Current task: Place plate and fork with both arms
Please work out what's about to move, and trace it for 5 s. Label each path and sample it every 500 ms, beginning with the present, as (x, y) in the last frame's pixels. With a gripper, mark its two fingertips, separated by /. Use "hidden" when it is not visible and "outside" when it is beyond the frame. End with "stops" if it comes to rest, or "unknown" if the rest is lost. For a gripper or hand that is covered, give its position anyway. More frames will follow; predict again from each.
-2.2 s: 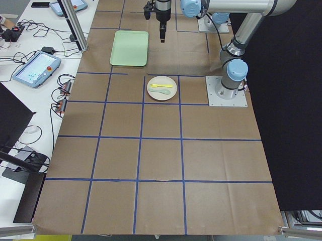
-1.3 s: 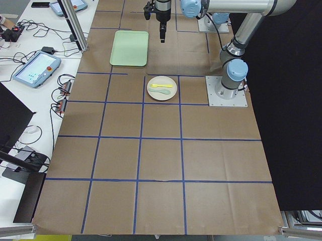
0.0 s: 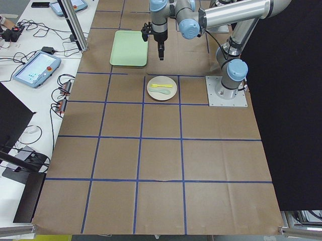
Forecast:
white round plate: (162, 88) (162, 88) (162, 88) (162, 88) (162, 88) (162, 88) (161, 87) (161, 87) (157, 83) (153, 77) hidden
yellow plastic fork: (161, 86) (161, 86) (161, 86) (161, 86) (161, 86) (161, 86) (160, 85) (160, 85) (157, 80) (152, 75) hidden
pale green spoon: (159, 91) (159, 91) (159, 91) (159, 91) (159, 91) (159, 91) (159, 90) (158, 90) (155, 86) (151, 80) hidden
robot's left gripper: (162, 60)/(162, 49) (161, 80)/(162, 68) (162, 97)/(161, 85) (160, 107)/(160, 95) (160, 107)/(160, 96) (161, 104)/(161, 96) (161, 102)/(161, 97) (161, 99)/(161, 98) (159, 98)/(159, 97) (153, 91)/(153, 90) (142, 73)/(143, 73)

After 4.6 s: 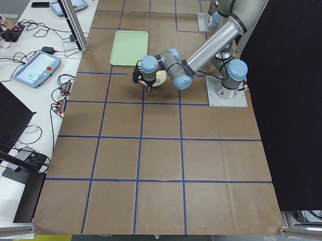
white round plate: (152, 76) hidden hidden hidden hidden hidden hidden hidden (131, 48) stops
yellow plastic fork: (151, 73) hidden hidden hidden hidden hidden hidden hidden (132, 46) stops
pale green spoon: (149, 79) hidden hidden hidden hidden hidden hidden hidden (129, 50) stops
robot's left gripper: (151, 87)/(151, 86) (139, 69)/(139, 69) (129, 56)/(129, 55) (126, 55)/(126, 54) (126, 56)/(126, 55) (126, 56)/(126, 55) (127, 56)/(127, 56) (126, 57)/(126, 55) (124, 56)/(127, 49) (135, 47)/(138, 36) (156, 38)/(158, 27)

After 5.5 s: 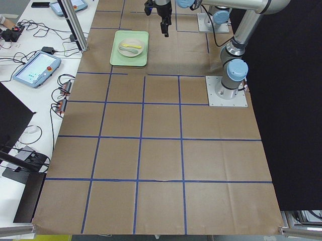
robot's left gripper: (167, 37)/(169, 26) (165, 34)/(169, 23) (161, 34)/(164, 24) (163, 37)/(165, 27) (164, 41)/(166, 31) stops
robot's right gripper: outside (138, 5)/outside (128, 20)/(130, 13) (127, 33)/(130, 25) (129, 40)/(131, 33) (132, 42)/(133, 37) (132, 45)/(133, 41) (131, 47)/(133, 42) stops

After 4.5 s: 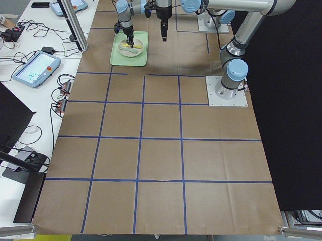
yellow plastic fork: (132, 46) (132, 46) (131, 45) (132, 40) (132, 35) (132, 33) (133, 33) (133, 34) stops
robot's right gripper: (132, 47)/(132, 44) (132, 47)/(132, 45) (131, 46)/(132, 45) (130, 43)/(130, 42) (131, 36)/(132, 35) (133, 31)/(134, 29) (133, 32)/(134, 31) (133, 35)/(133, 34) (132, 34)/(133, 31) (133, 25)/(134, 18) (142, 9)/(142, 2)

